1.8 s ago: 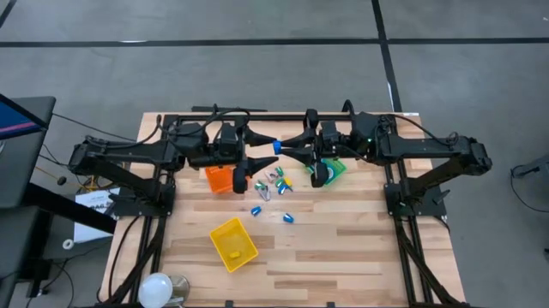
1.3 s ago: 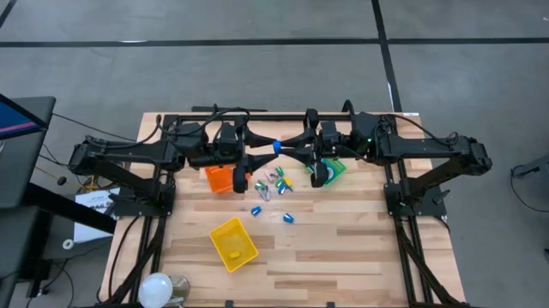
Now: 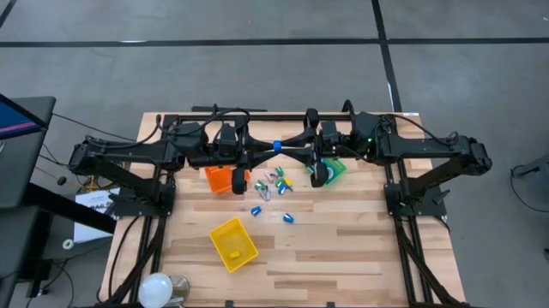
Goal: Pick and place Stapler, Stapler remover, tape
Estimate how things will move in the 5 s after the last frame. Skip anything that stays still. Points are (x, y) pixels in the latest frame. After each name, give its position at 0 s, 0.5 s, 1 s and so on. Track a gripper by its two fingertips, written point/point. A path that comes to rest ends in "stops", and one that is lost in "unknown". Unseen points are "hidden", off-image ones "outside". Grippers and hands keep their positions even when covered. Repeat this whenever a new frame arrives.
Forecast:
blue mini stapler: (277, 146) (277, 147) (278, 148) (266, 175) (253, 203) (246, 226) (246, 235) (244, 238) (242, 240) (239, 241) (238, 242)
robot's left gripper: (277, 149)/(277, 153) (277, 149)/(277, 153) (277, 150)/(277, 153) (263, 168)/(262, 171) (250, 205)/(248, 208) (242, 226)/(241, 229) (242, 237)/(241, 239) (239, 238)/(238, 241) (238, 238)/(237, 241) (233, 242)/(232, 246) (234, 240)/(232, 246)
robot's right gripper: (279, 150)/(279, 145) (280, 154)/(278, 142) (289, 149)/(287, 133) (300, 141)/(299, 127) (298, 142)/(297, 131) (297, 143)/(297, 133) (297, 144)/(296, 135) (297, 147)/(296, 139) stops

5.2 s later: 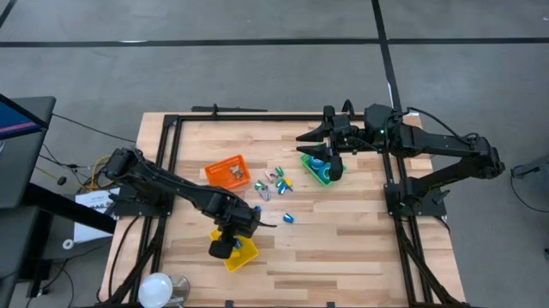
robot's left gripper: (236, 236)/(232, 246) (239, 216)/(235, 227) (238, 183)/(237, 194) (239, 181)/(238, 192) stops
robot's right gripper: (297, 148)/(296, 140) (298, 154)/(298, 146) (294, 169)/(294, 161) (290, 210)/(289, 195) (293, 227)/(292, 214) (293, 229)/(295, 217) (288, 224)/(290, 213) (286, 222)/(288, 213) (288, 223)/(289, 215) stops

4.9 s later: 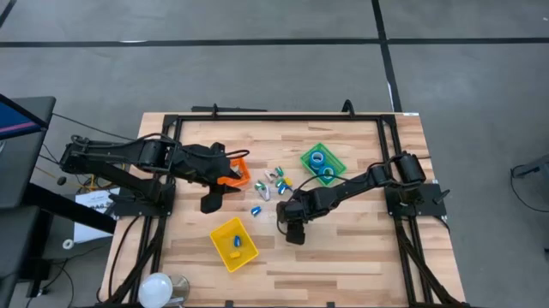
blue mini stapler: hidden hidden hidden hidden hidden (253, 174) (253, 174) (255, 179) (258, 183) stops
robot's left gripper: (240, 180)/(240, 190) (241, 179)/(240, 190) (242, 179)/(241, 190) (242, 179)/(242, 190) (242, 179)/(242, 189) (231, 171)/(230, 182) (235, 170)/(234, 181) (248, 169)/(246, 187) (257, 174)/(255, 190) (260, 178)/(258, 192) (261, 179)/(259, 192)
robot's right gripper: (289, 227)/(291, 216) (290, 223)/(291, 219) (284, 223)/(284, 220) (269, 209)/(269, 205) (262, 196)/(262, 192) (266, 180)/(266, 177) (254, 174)/(254, 170) (257, 182)/(257, 178) (263, 186)/(263, 182) stops

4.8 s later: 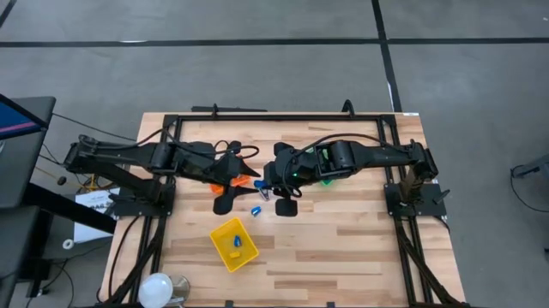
blue mini stapler: (260, 184) (260, 184) (260, 185) (260, 185) (261, 185) (259, 190) (255, 198) (252, 204) (252, 204) (249, 213) (240, 237)
robot's left gripper: (260, 178)/(258, 191) (262, 181)/(261, 192) (262, 184)/(261, 189) (262, 184)/(261, 189) (261, 184)/(261, 189) (260, 187)/(259, 191) (252, 203)/(250, 208) (252, 203)/(250, 207) (252, 203)/(250, 207) (248, 215)/(246, 219) (234, 244)/(231, 248)
robot's right gripper: (264, 187)/(264, 183) (264, 187)/(264, 183) (264, 187)/(264, 183) (264, 187)/(264, 183) (264, 190)/(264, 180) (273, 186)/(273, 171) (290, 174)/(290, 164) (289, 167)/(289, 167) (296, 167)/(296, 166) (330, 167)/(330, 167) (340, 167)/(340, 167)

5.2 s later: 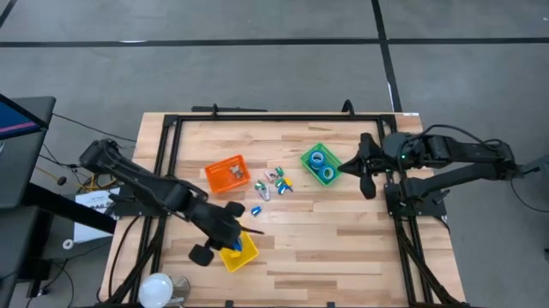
robot's left gripper: (236, 246)/(233, 249) (232, 245)/(229, 248) (232, 244)/(230, 248) (236, 235)/(229, 248) (251, 192)/(250, 205) (261, 195)/(263, 205) (258, 199)/(262, 209) (255, 199)/(261, 209) (252, 203)/(258, 213) (253, 204)/(258, 213) (255, 208)/(258, 213)
robot's right gripper: (338, 169)/(338, 169) (333, 176)/(333, 176) (332, 176)/(332, 176) (333, 176)/(333, 176) (330, 178)/(330, 178) stops

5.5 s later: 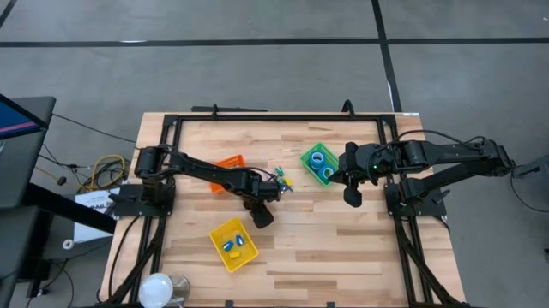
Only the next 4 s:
blue mini stapler: hidden hidden (244, 226) (243, 233) (242, 240) stops
robot's left gripper: (256, 210)/(258, 213) (259, 203)/(261, 207) (245, 226)/(244, 231) (233, 242)/(231, 247) (238, 241)/(233, 250) (247, 232)/(241, 245) (261, 207)/(258, 219) (257, 175)/(256, 186) (250, 158)/(250, 169)
robot's right gripper: (328, 180)/(328, 180) (328, 180)/(328, 180) (328, 179)/(328, 179) (328, 179)/(328, 179) (328, 180)/(328, 180) (328, 179)/(328, 179) (328, 179)/(328, 179) (317, 180)/(317, 180) (304, 190)/(305, 186)

